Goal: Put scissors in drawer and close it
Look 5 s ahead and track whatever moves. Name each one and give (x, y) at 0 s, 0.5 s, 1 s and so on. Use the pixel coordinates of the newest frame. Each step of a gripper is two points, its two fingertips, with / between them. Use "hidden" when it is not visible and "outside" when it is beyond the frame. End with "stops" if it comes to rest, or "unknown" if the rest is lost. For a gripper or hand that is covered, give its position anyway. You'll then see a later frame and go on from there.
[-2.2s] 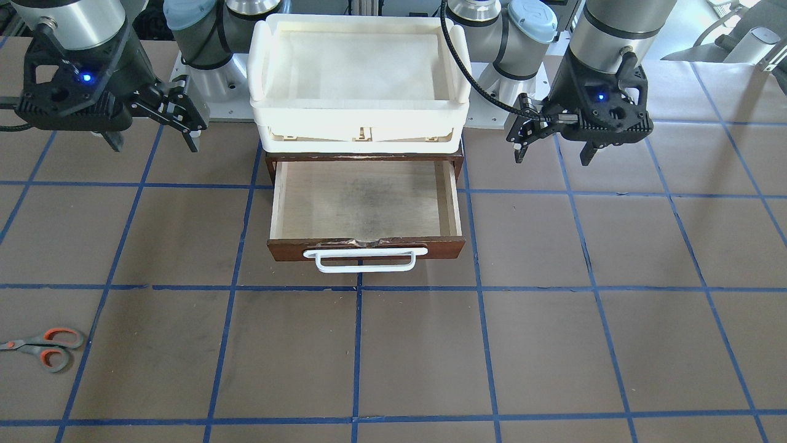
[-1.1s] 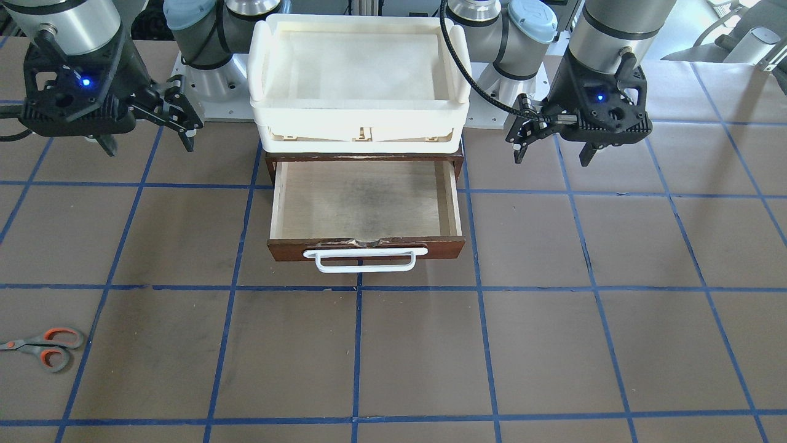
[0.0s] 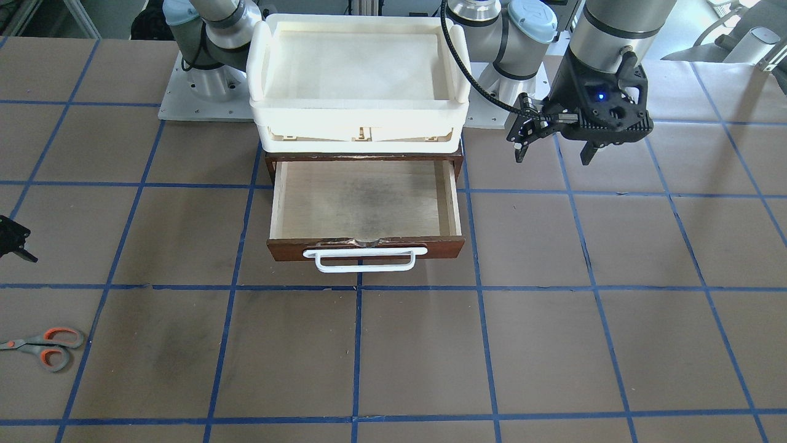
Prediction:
robot's right gripper: (34, 260)/outside (45, 320)/(17, 368) (52, 331)/(29, 377) (40, 323)/(20, 369) (39, 320)/(21, 365) (22, 337)/(22, 376) (29, 338)/(42, 369) (22, 334)/(43, 364) (27, 337)/(49, 365) (30, 339)/(50, 365) (25, 349)/(40, 368)

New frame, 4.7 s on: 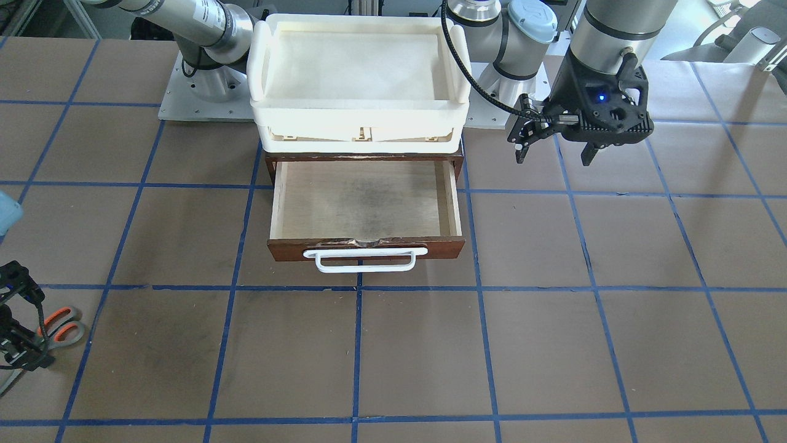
scissors with orange and grey handles: (38, 346) (36, 346) (35, 347) (61, 319) (94, 284) (133, 251) (247, 220) (331, 205) (352, 206) (365, 209) (367, 210)
robot's right gripper: (31, 341)/(49, 365) (28, 354)/(37, 365) (27, 355)/(35, 365) (6, 341)/(9, 354) (12, 284)/(5, 301) (119, 243)/(110, 260) (227, 213)/(221, 229) (322, 195)/(319, 210) (357, 198)/(355, 212) (363, 202)/(361, 215) (373, 203)/(372, 216)

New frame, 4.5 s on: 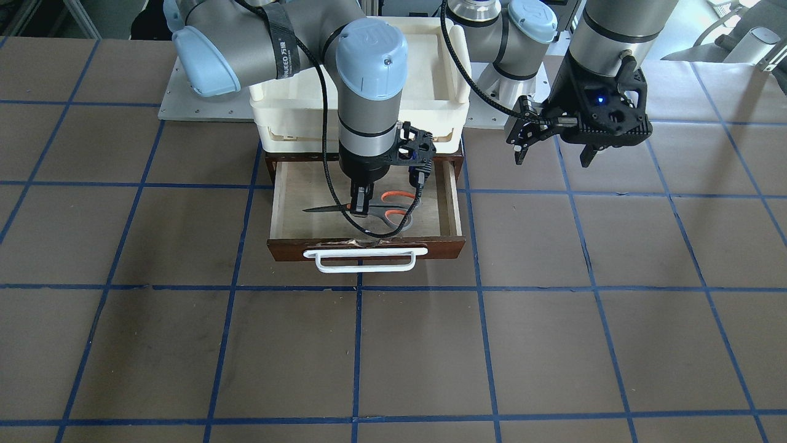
robot's left gripper: (580, 163)/(520, 161) (580, 163)/(521, 161) (580, 163)/(521, 161) (580, 163)/(520, 161) (580, 163)/(520, 161) (579, 164)/(520, 162) (579, 164)/(520, 162) (579, 164)/(520, 162) (580, 167)/(521, 165) (586, 189)/(527, 188) (585, 214)/(526, 215)
robot's right gripper: (364, 202)/(362, 215) (373, 203)/(372, 216) (368, 202)/(367, 215) (368, 205)/(367, 218) (368, 206)/(367, 219) (370, 210)/(369, 223) (371, 206)/(369, 225) (368, 182)/(364, 221) (350, 153)/(343, 198) (282, 163)/(264, 212) (258, 151)/(213, 193)

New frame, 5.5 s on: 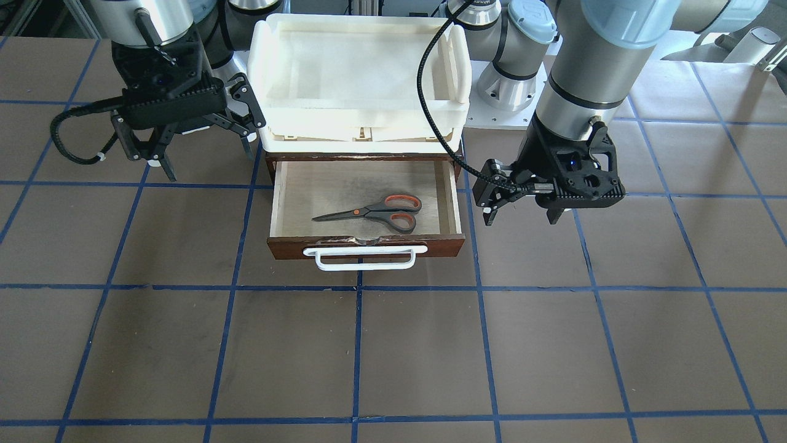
scissors with orange and grey handles: (371, 214) (371, 214) (371, 214) (371, 214) (371, 214) (371, 212) (371, 210) (371, 201) (371, 191) (371, 183) hidden
wooden drawer with white handle: (365, 212) (365, 212) (365, 212) (365, 212) (365, 211) (365, 210) (365, 208) (366, 201) (366, 195) (366, 189) (366, 185)
robot's left gripper: (547, 220)/(489, 222) (501, 246)/(445, 249) (451, 278)/(398, 280) (425, 286)/(374, 291) (421, 286)/(372, 291) (422, 279)/(373, 284) (424, 268)/(375, 274) (427, 255)/(378, 261) (429, 239)/(382, 246) (432, 227)/(385, 234) (434, 215)/(387, 222)
robot's right gripper: (247, 158)/(177, 176) (208, 144)/(138, 146) (208, 140)/(138, 140) (207, 137)/(138, 136) (211, 137)/(143, 137) (210, 137)/(142, 136) (209, 135)/(143, 131) stops

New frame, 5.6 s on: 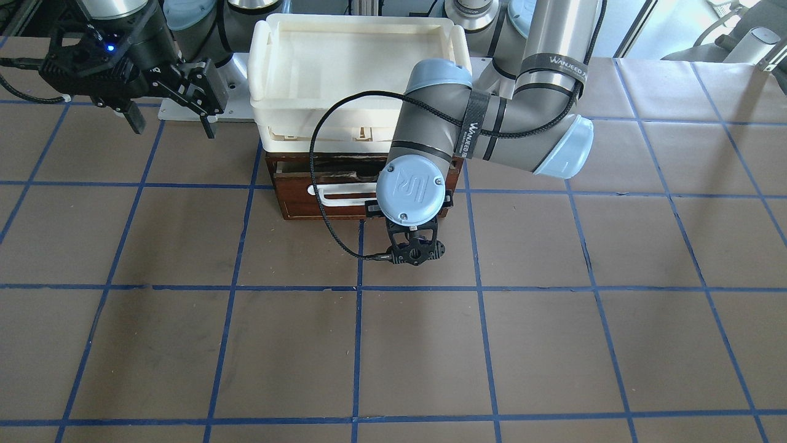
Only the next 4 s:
robot's left gripper: (433, 203)/(388, 210) (431, 195)/(386, 201) (430, 194)/(385, 200) (431, 206)/(385, 212) (454, 264)/(404, 271) (502, 286)/(445, 290) (554, 241)/(491, 241) (591, 186)/(529, 188) (592, 180)/(533, 183)

